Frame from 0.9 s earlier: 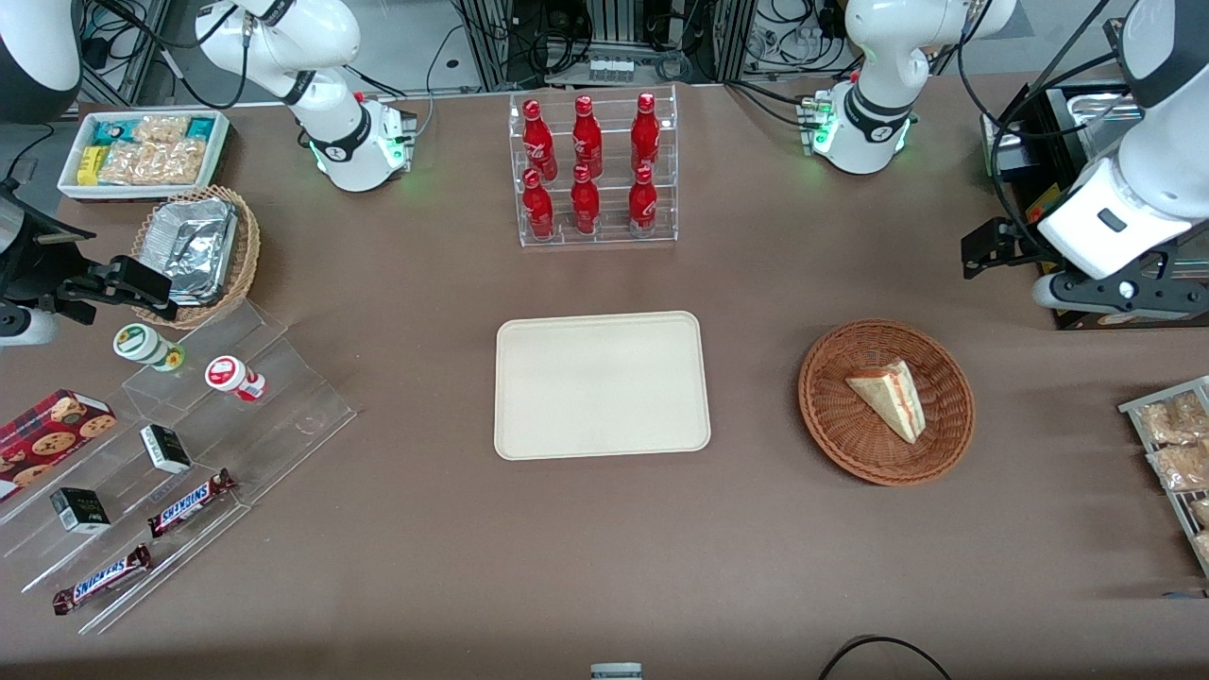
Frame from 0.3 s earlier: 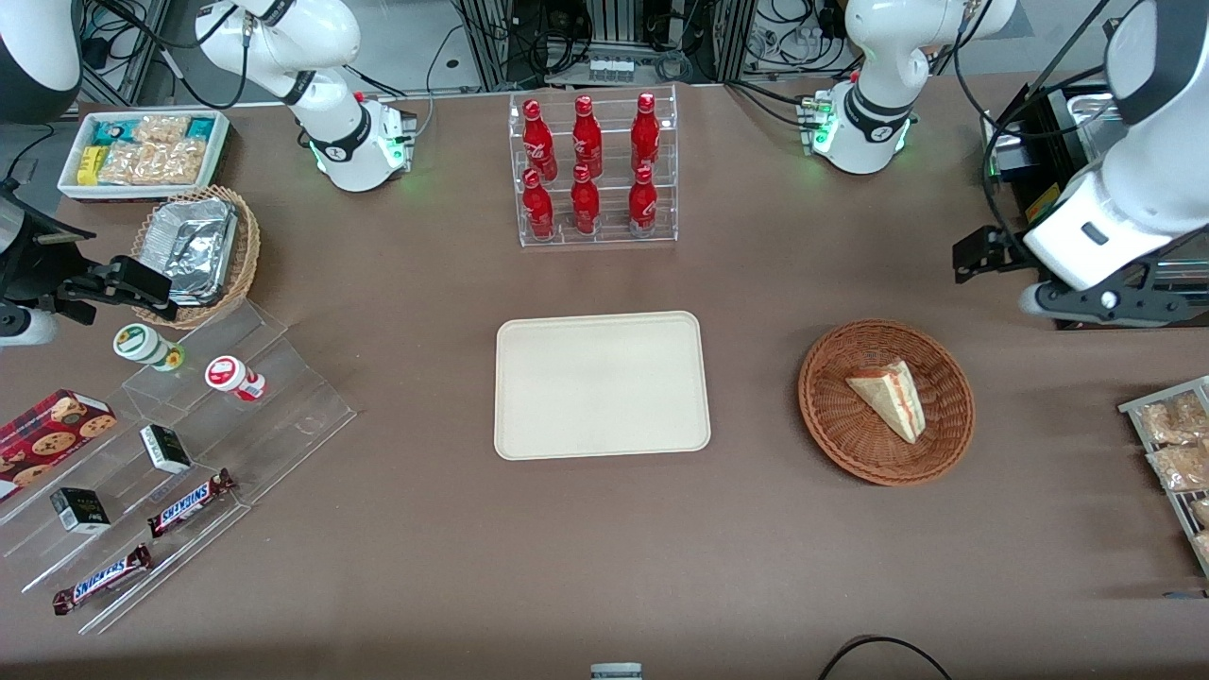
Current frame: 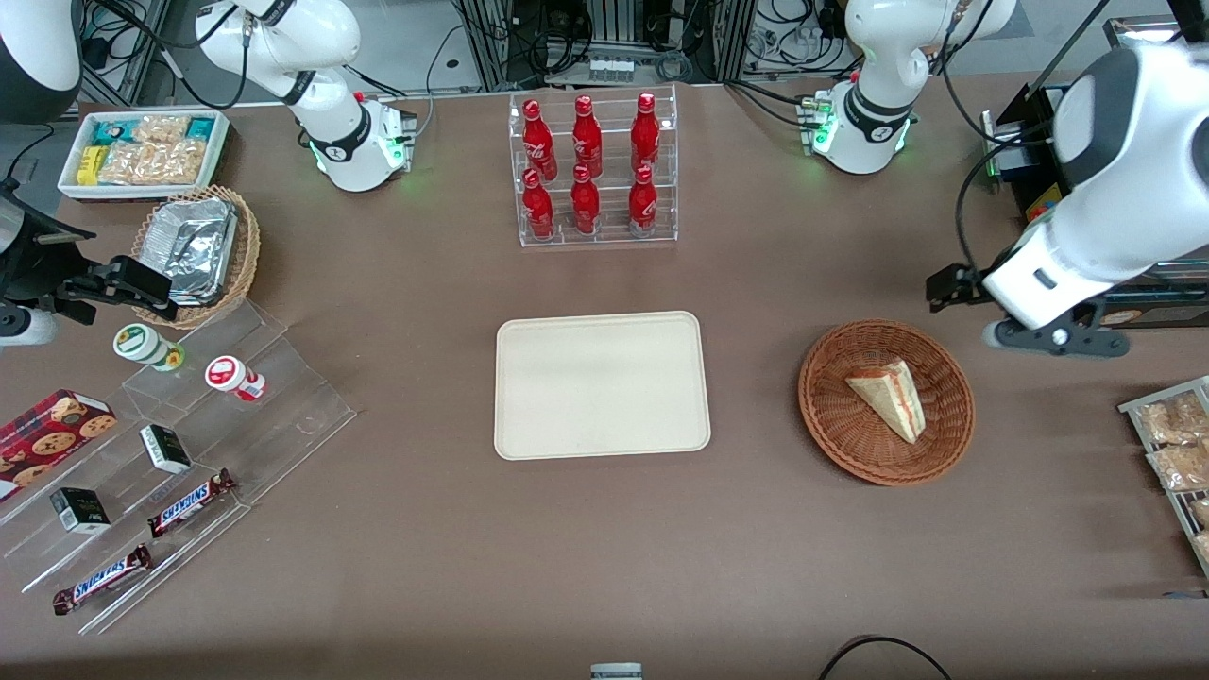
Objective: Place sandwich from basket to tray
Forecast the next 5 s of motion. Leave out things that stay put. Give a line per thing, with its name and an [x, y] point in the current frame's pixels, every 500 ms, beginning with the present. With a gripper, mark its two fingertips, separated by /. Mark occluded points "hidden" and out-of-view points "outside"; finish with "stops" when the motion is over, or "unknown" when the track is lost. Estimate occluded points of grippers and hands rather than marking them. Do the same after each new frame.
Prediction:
triangular sandwich: [892, 399] [892, 399] [892, 399] [892, 399] [892, 399] [892, 399] [892, 399] [893, 397] [889, 394] [860, 386] [779, 385]
gripper: [937, 305]/[1008, 312] [897, 341]/[958, 348] [892, 354]/[951, 354] [884, 391]/[927, 362] [882, 395]/[918, 359] [876, 387]/[912, 352] [874, 396]/[909, 362] [881, 396]/[905, 371] [893, 382]/[904, 372] [857, 370]/[865, 365] [772, 366]/[781, 363]

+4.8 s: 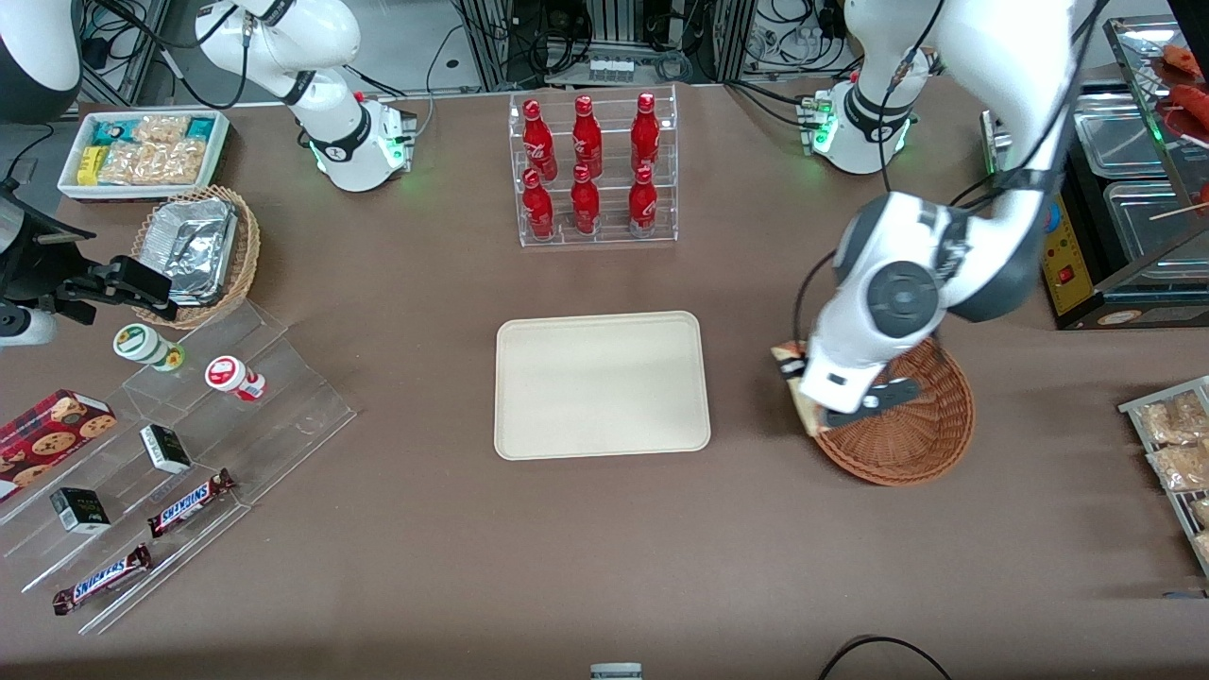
triangular sandwich: [808, 385] [709, 383] [634, 377] [602, 376] [603, 383] stops
gripper: [803, 369]/[812, 365] [707, 361]/[716, 359] [622, 348]/[630, 347] [595, 354]/[603, 353] [598, 364]/[606, 362] [590, 370]/[606, 366] [566, 373]/[616, 361] [560, 364]/[615, 352] [609, 377]/[667, 368] [714, 407]/[777, 400] [799, 400]/[864, 399]

